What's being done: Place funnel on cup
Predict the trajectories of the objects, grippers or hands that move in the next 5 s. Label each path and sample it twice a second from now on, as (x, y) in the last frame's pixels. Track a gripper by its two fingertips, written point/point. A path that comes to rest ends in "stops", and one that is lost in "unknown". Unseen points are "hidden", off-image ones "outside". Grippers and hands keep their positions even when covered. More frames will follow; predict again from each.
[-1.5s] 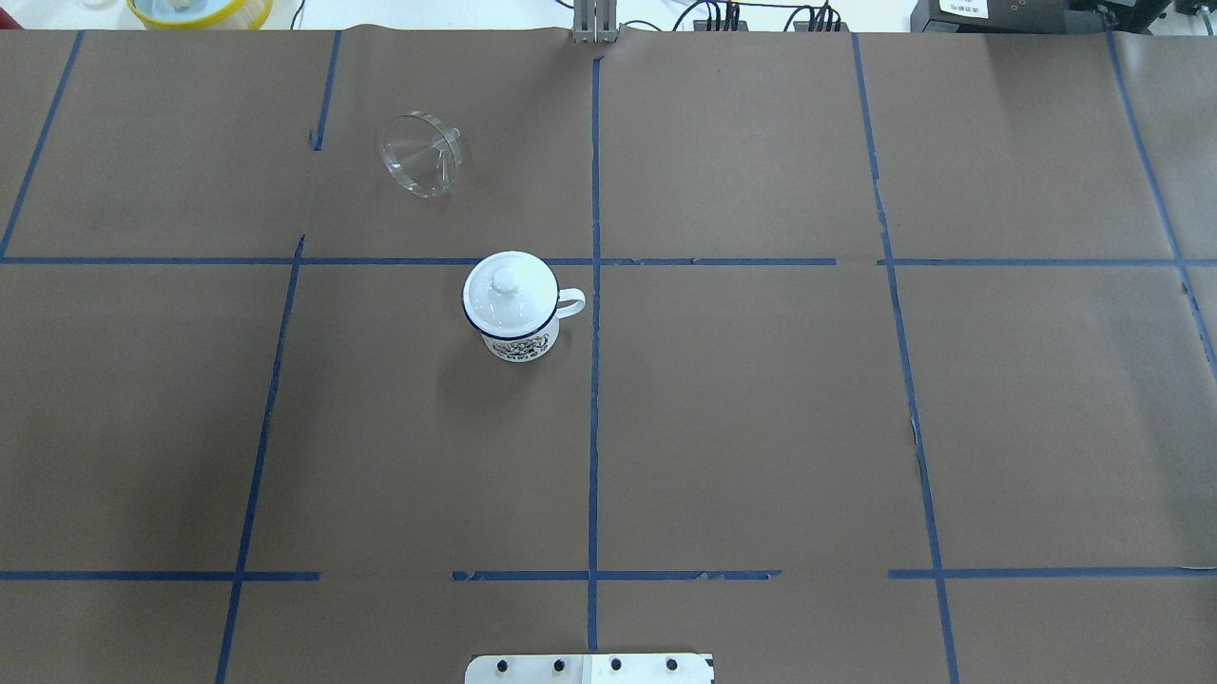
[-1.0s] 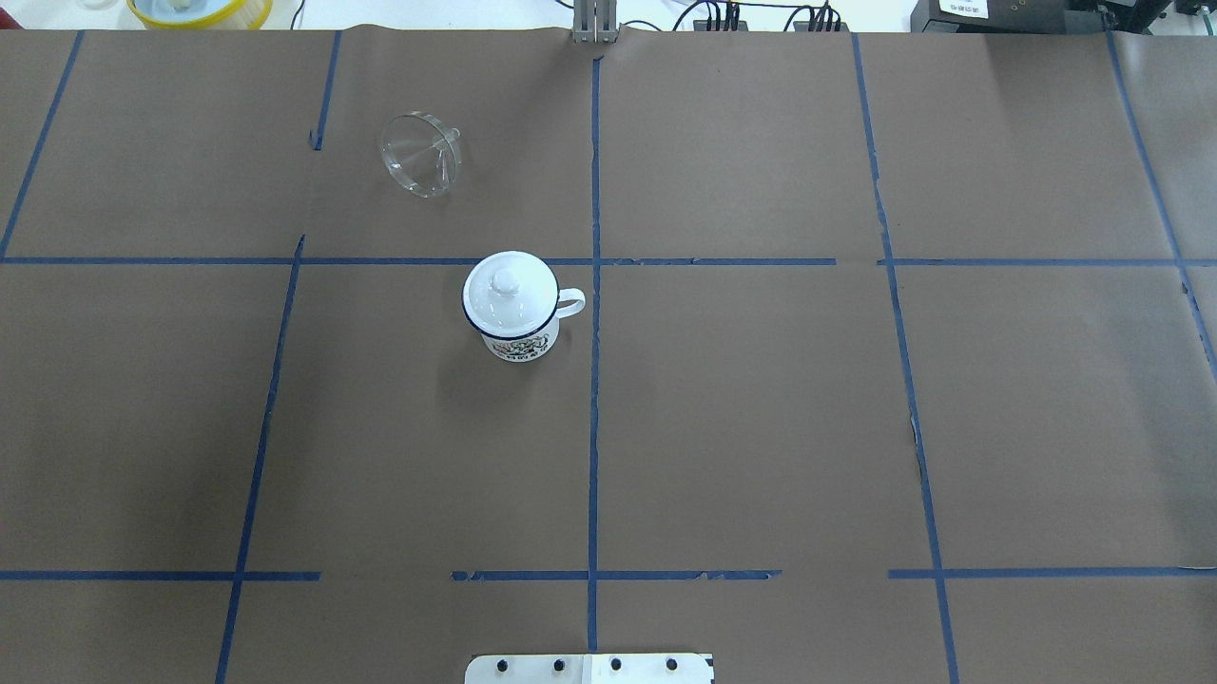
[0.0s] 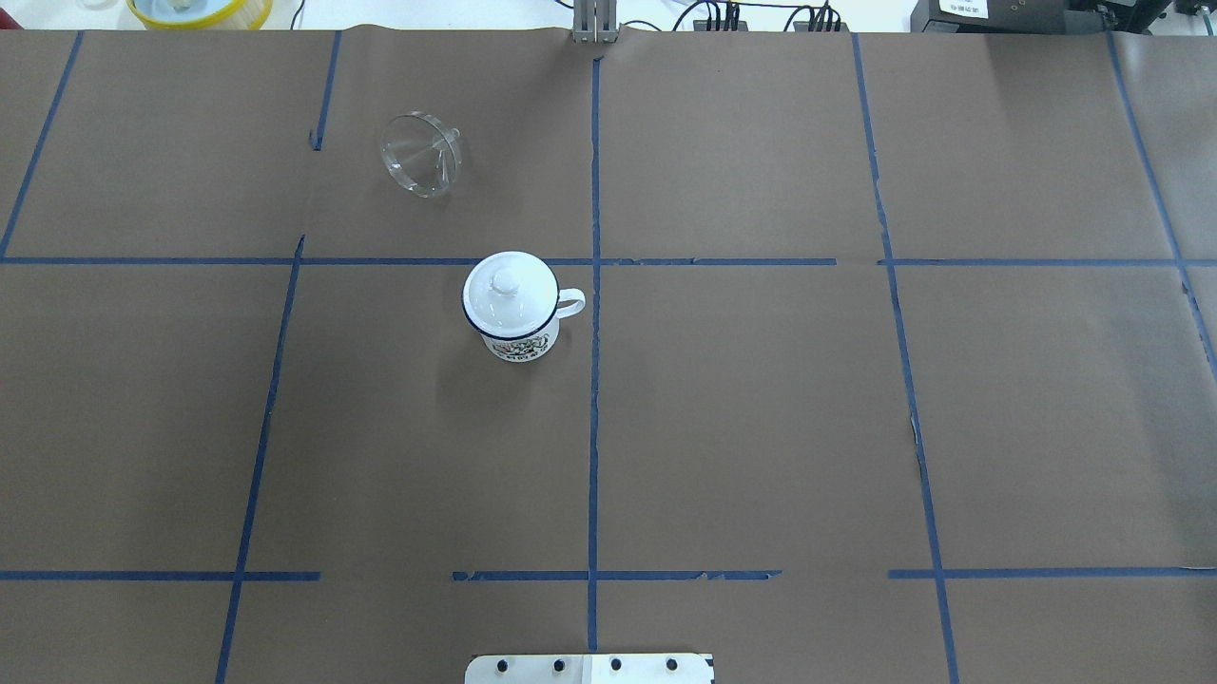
white round lid with knob: (510, 293) (510, 293) (510, 293) (510, 293) (510, 293) (510, 293) (510, 293) (510, 293) (501, 281) (447, 275) (415, 334)
robot's left gripper: outside (161, 83)/(240, 96) (423, 216)/(507, 201) (467, 274)/(545, 258) (478, 289)/(551, 274) (474, 279)/(546, 264) (469, 281)/(538, 267) (484, 280)/(526, 271) (485, 268)/(515, 262) (431, 245)/(466, 239) (390, 320)/(423, 316)

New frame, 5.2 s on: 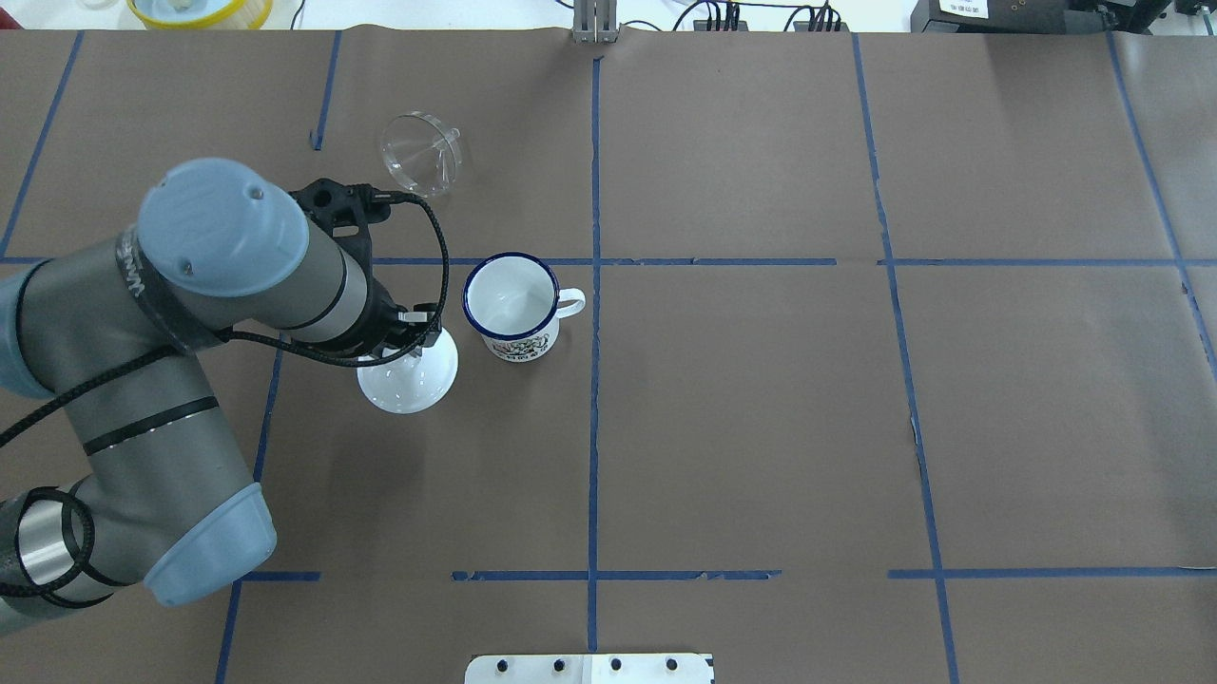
white round lid with knob: (407, 367) (410, 421) (414, 433) stops
robot's left gripper: (385, 350)/(416, 347) (389, 407)/(418, 405) (395, 423)/(423, 422) (395, 424)/(428, 421) (371, 362)/(449, 352) (376, 228)/(437, 180) (389, 188)/(420, 124) (393, 159)/(415, 99) (398, 135)/(415, 82) (410, 122)/(423, 84) (420, 104)/(421, 101)

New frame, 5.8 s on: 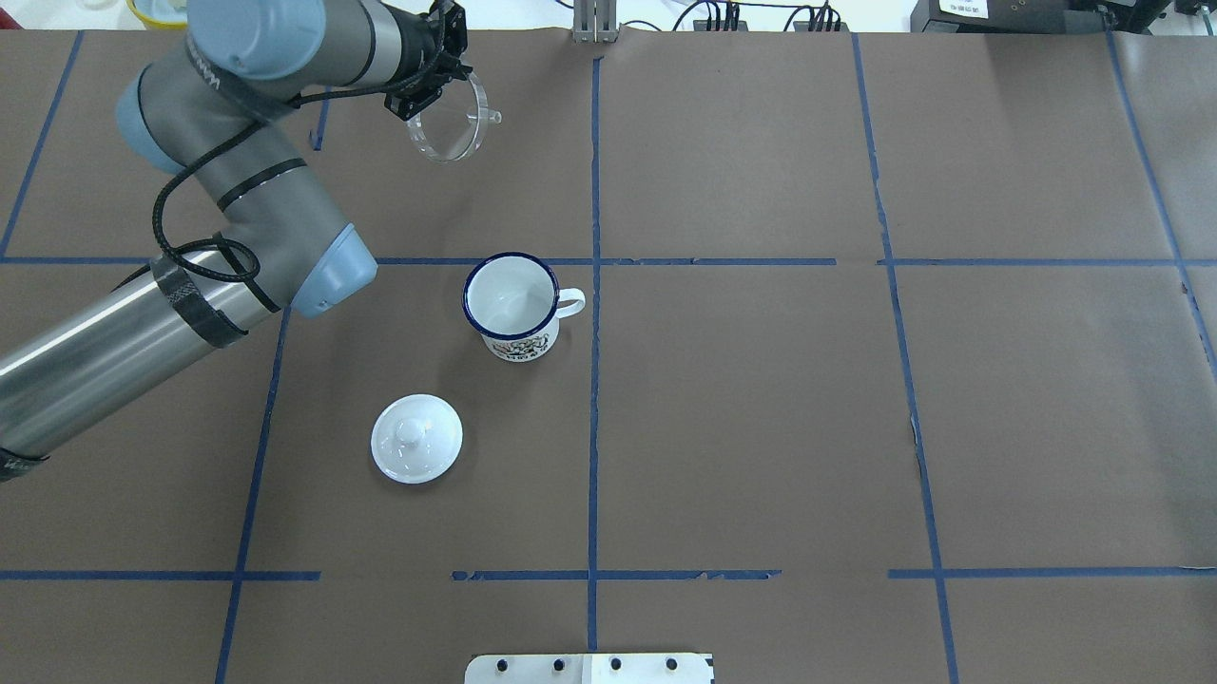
clear glass funnel: (451, 114) (466, 108) hidden hidden (506, 283) stops
robot's left gripper: (463, 70)/(464, 67) (496, 66)/(499, 63) (503, 183)/(505, 182) (535, 242)/(537, 241) (541, 254)/(544, 253) (544, 259)/(547, 258) (527, 258)/(559, 246) (367, 175)/(455, 171) outside/(87, 89) outside outside

